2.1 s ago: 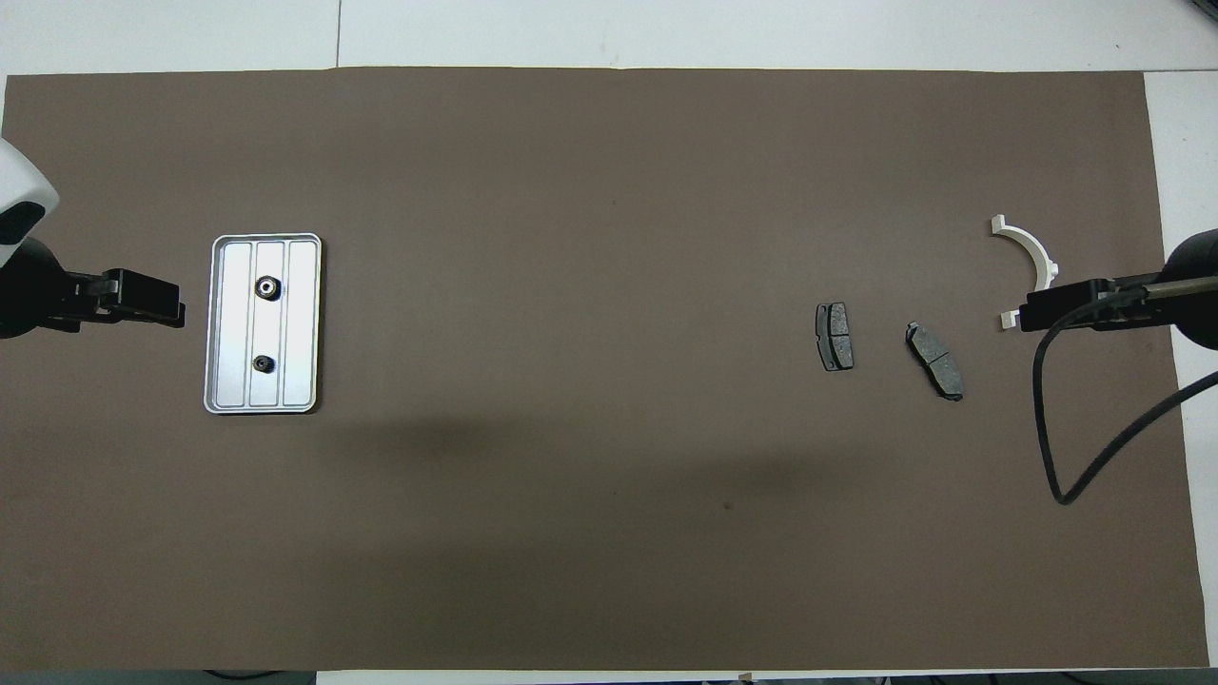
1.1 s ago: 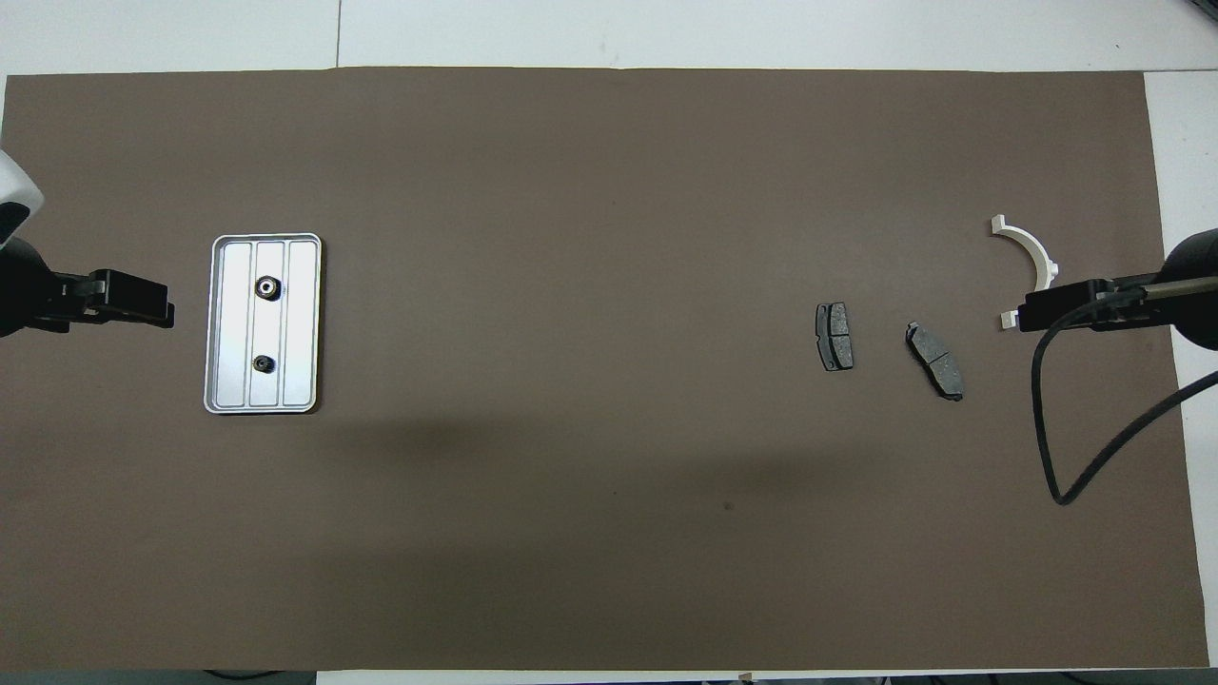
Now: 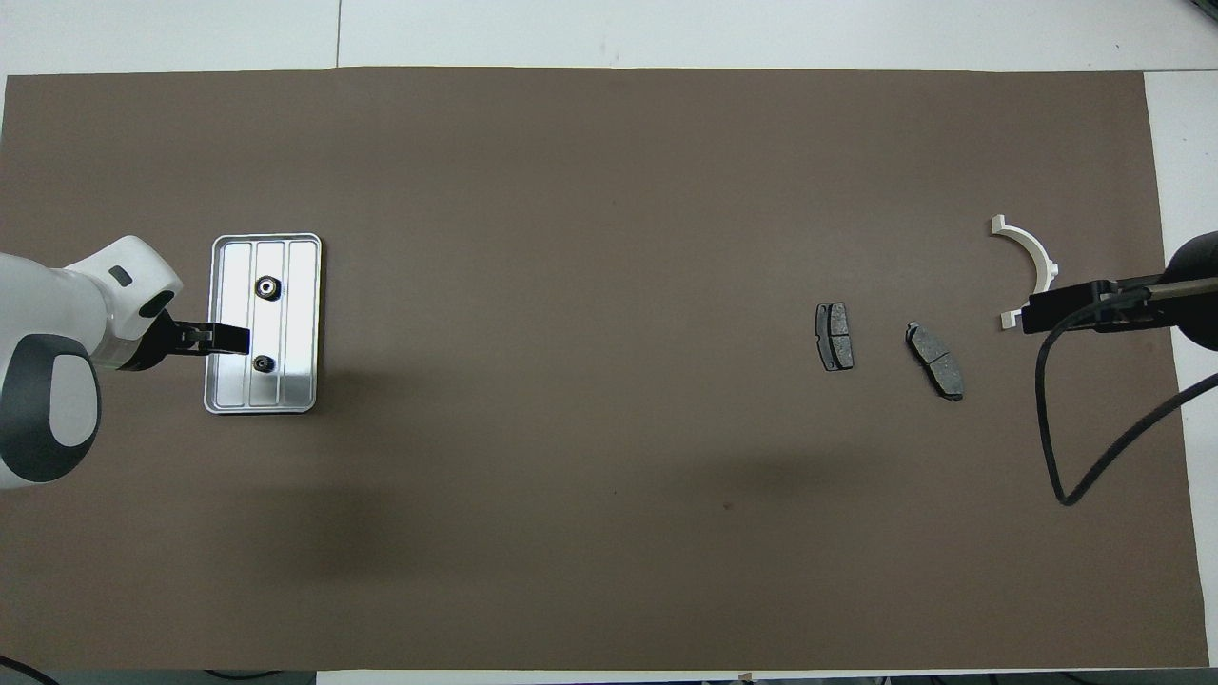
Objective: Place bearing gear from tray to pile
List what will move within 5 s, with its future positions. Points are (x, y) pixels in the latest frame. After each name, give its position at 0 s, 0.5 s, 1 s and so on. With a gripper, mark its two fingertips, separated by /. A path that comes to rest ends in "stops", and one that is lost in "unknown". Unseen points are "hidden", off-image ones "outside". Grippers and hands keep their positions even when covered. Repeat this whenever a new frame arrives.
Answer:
small black bearing gear: (263, 363) (263, 363) (263, 363) hidden hidden hidden (262, 360) (244, 290) (402, 273) (556, 312) hidden
robot's left gripper: (242, 342)/(169, 343) (270, 349)/(202, 349) (283, 355)/(216, 355) (293, 362)/(228, 361) (296, 365)/(231, 364) (291, 368)/(244, 368) (273, 358)/(257, 358) (248, 300)/(230, 301) (385, 286)/(366, 290) (542, 324)/(524, 330) (579, 313)/(564, 319)
robot's right gripper: (1138, 314)/(1032, 319) (1139, 314)/(1033, 319) (1141, 314)/(1035, 319) (1142, 315)/(1035, 320) (1142, 315)/(1035, 321) (1139, 317)/(1033, 322) (1163, 322)/(1056, 323) stops

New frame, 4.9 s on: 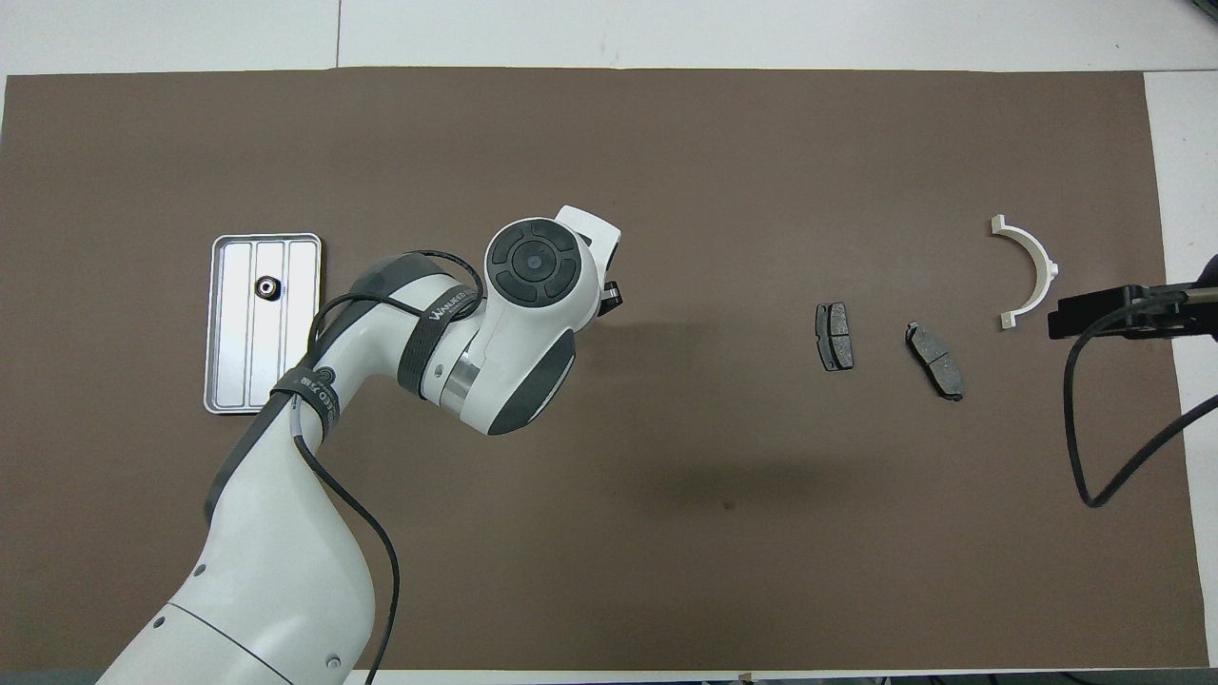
robot's left gripper: (580, 313)/(564, 319) (588, 333)/(573, 338) (596, 341)/(572, 350) (596, 316)/(539, 337) (418, 243)/(348, 261) (196, 233)/(124, 242) (203, 249)/(137, 254) (270, 276)/(209, 278) (293, 294)/(234, 293) stops
robot's right gripper: (1165, 323)/(1058, 325) (1165, 323)/(1059, 325) (1165, 324)/(1059, 325) (1162, 324)/(1056, 325) (1148, 333)/(1043, 334) (1040, 357)/(942, 356) (906, 375)/(816, 366) (769, 377)/(692, 360) (680, 377)/(612, 354) (610, 363)/(548, 334) (611, 343)/(552, 315)

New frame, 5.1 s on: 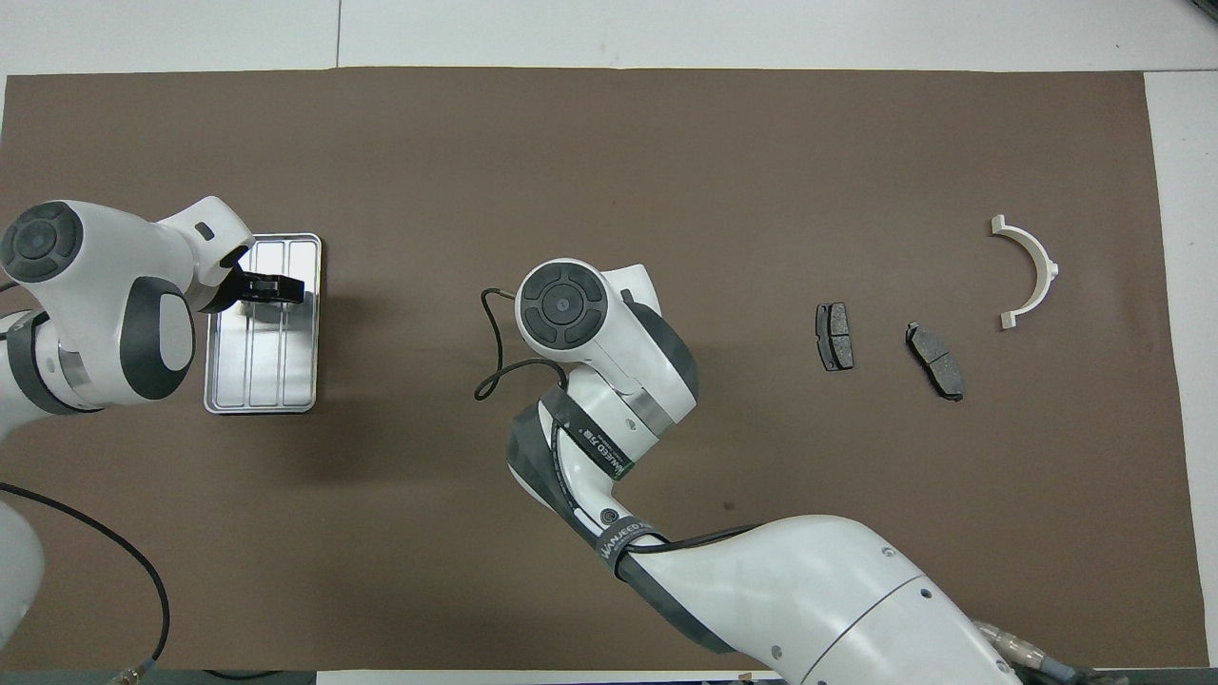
larger black bearing gear with silver centre: hidden (268, 287) (267, 286) (253, 275) (224, 254) (239, 244) (312, 238) (445, 250) (592, 280) hidden hidden
robot's left gripper: (296, 291)/(238, 290) (290, 291)/(246, 290) (281, 290)/(257, 289) (259, 279)/(235, 279) (228, 263)/(203, 263) (226, 250)/(199, 250) (300, 246)/(274, 249) (441, 268)/(415, 274) (575, 294)/(550, 302) (597, 309)/(575, 316) (596, 307)/(572, 315)
robot's right gripper: (609, 341)/(555, 315) (610, 349)/(557, 324) (603, 348)/(565, 330) (592, 342)/(577, 335) (596, 344)/(581, 337) (666, 307)/(648, 303) (846, 267)/(825, 269) (971, 244)/(949, 249) (990, 244)/(971, 248) (953, 251)/(936, 255) (941, 254)/(925, 257)

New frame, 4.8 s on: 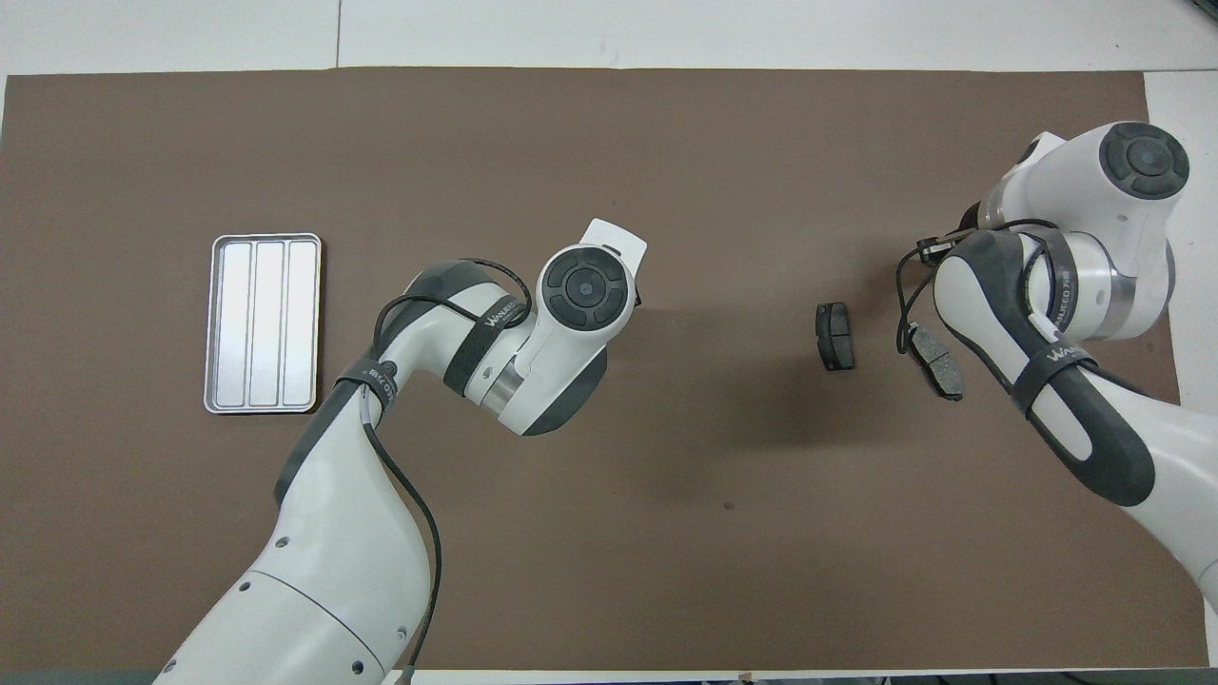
robot's left gripper: (597, 308)/(575, 316) (586, 291)/(544, 305) (470, 221)/(392, 245) (175, 192)/(81, 212) (102, 268)/outside (127, 277)/(19, 289) (145, 299)/(40, 308) (146, 321)/(40, 329) stops
robot's right gripper: (944, 253)/(928, 256) (940, 254)/(924, 257) (960, 246)/(914, 256) (1007, 240)/(934, 258) (992, 267)/(905, 280) (852, 333)/(760, 320) (704, 370)/(624, 344) (660, 360)/(588, 337) (615, 342)/(550, 321) (615, 325)/(553, 305) (611, 322)/(550, 302)

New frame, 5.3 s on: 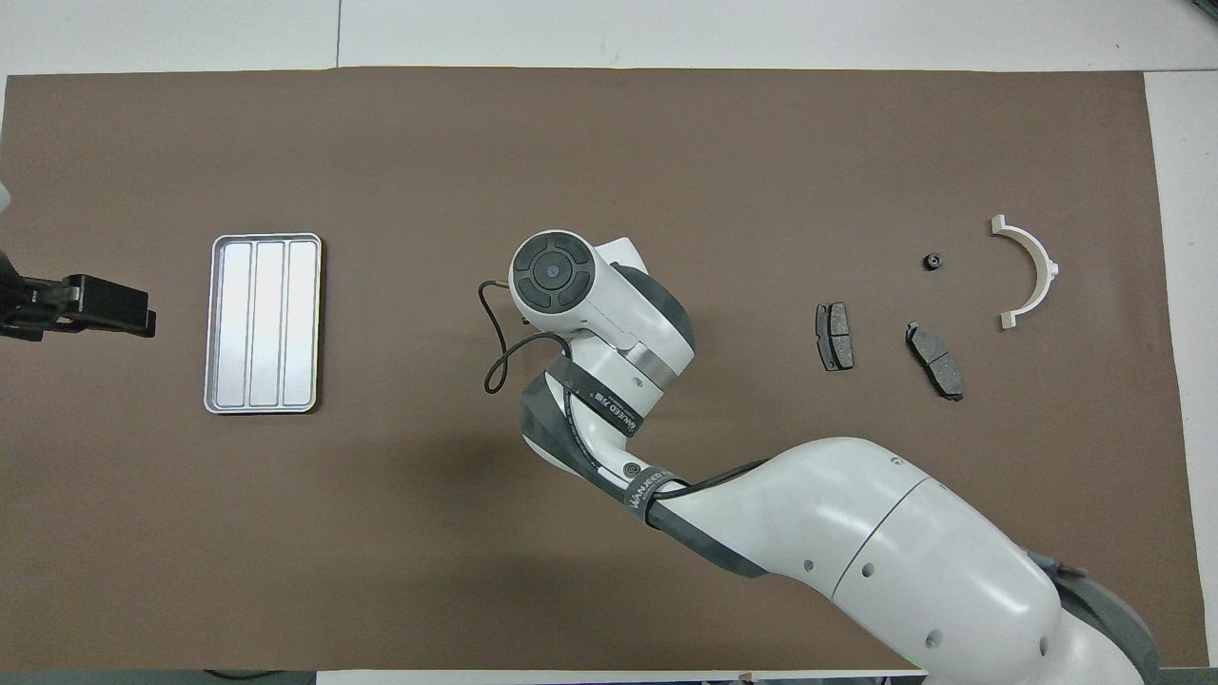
robot's right gripper: (611, 325)/(551, 306) (601, 319)/(559, 305) (593, 314)/(570, 307) (626, 307)/(603, 300) (733, 274)/(703, 272) (881, 231)/(850, 237) (891, 243)/(865, 249) (873, 255)/(849, 261) (871, 250)/(847, 256) (890, 246)/(835, 258) (922, 235)/(855, 251)

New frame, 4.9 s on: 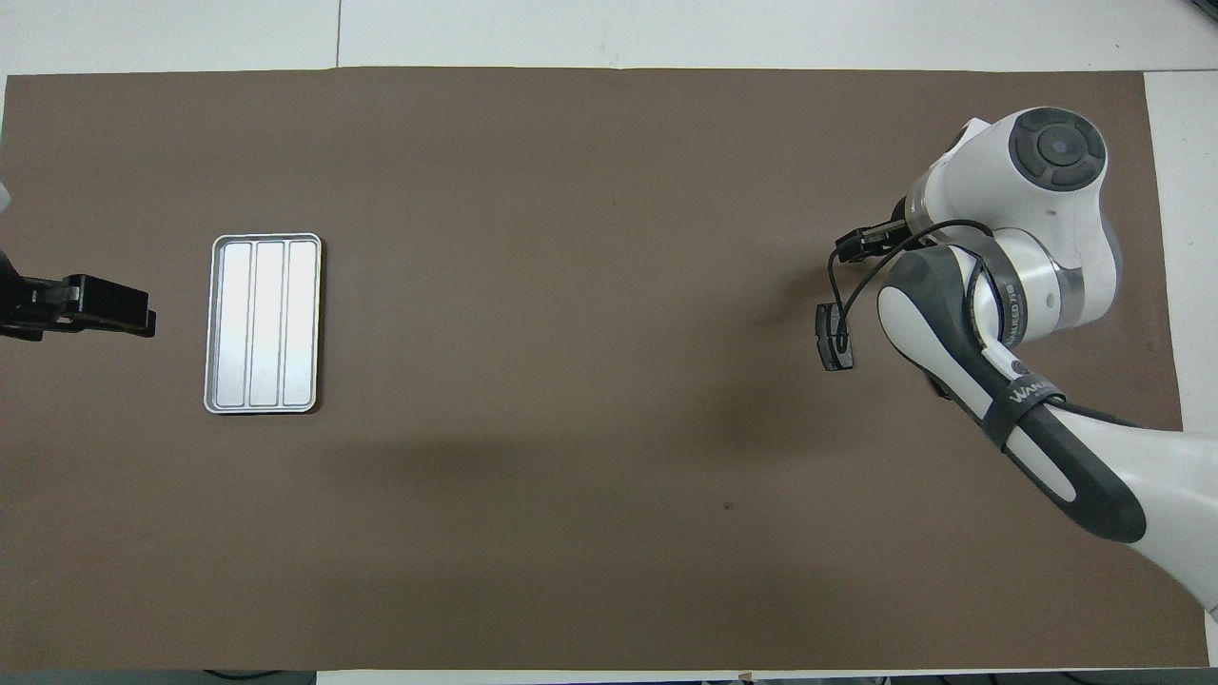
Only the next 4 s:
robot's right gripper: (919, 237)/(852, 252) (935, 232)/(865, 248) (973, 240)/(897, 257) (1081, 283)/(986, 301) (1119, 328)/(1017, 348) stops

